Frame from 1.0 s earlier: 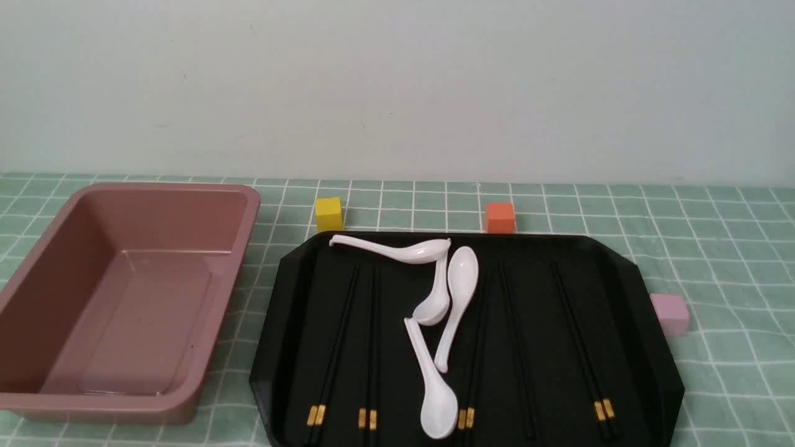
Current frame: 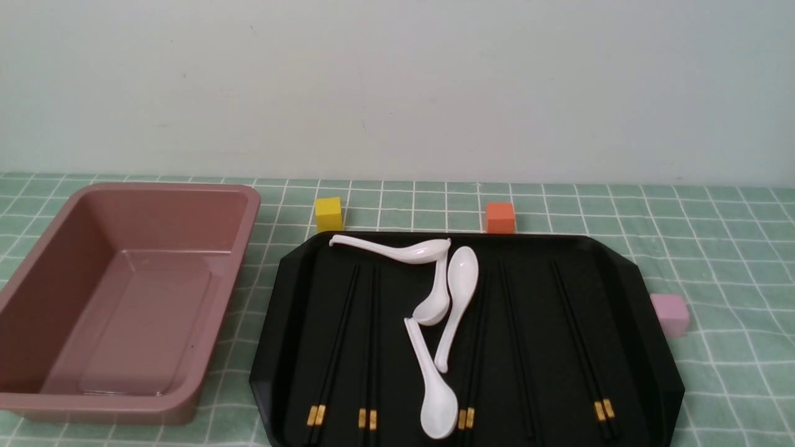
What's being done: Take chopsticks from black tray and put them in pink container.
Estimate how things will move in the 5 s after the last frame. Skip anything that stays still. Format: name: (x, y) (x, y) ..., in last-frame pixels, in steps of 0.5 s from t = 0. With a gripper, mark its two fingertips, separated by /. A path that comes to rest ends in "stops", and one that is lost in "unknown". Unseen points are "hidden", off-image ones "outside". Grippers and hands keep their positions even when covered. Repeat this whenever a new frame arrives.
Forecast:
black chopsticks with gold bands: (335, 353) (335, 353) (335, 353) (335, 353) (335, 353) (335, 353) (335, 353) (337, 354) (343, 353) (334, 352) (199, 297)
black chopsticks with gold bands: (371, 354) (371, 354) (371, 354) (371, 354) (371, 354) (371, 354) (371, 354) (371, 354) (371, 354) (384, 357) (388, 358)
robot's left gripper: outside outside outside outside/(87, 446) (76, 391)/(76, 391) outside (319, 378)/(335, 379) (322, 368)/(351, 373) (326, 370)/(353, 373) (332, 373)/(343, 374) (263, 245)/(277, 244)

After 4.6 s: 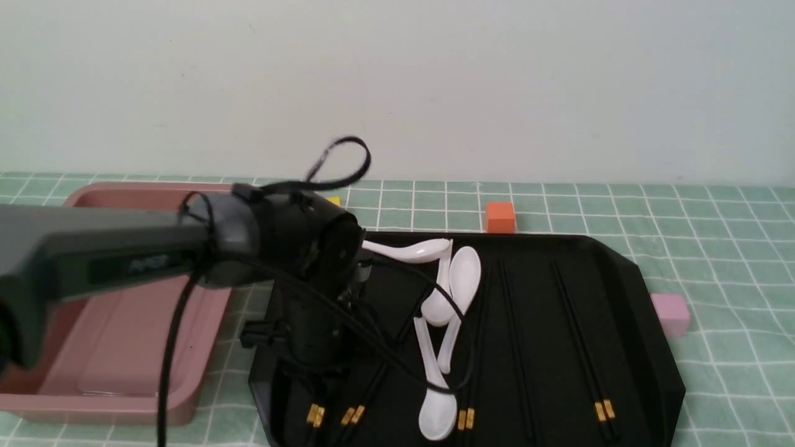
black chopsticks with gold bands: (332, 351) (166, 284) (85, 271) (122, 328) stops
robot's left gripper: (325, 371)/(337, 372) (202, 224)/(217, 222) (85, 298)/(98, 295) (87, 324)/(121, 316) (60, 301)/(60, 301) (93, 390)/(93, 390) (94, 404)/(94, 404) (44, 401)/(44, 401) outside outside outside

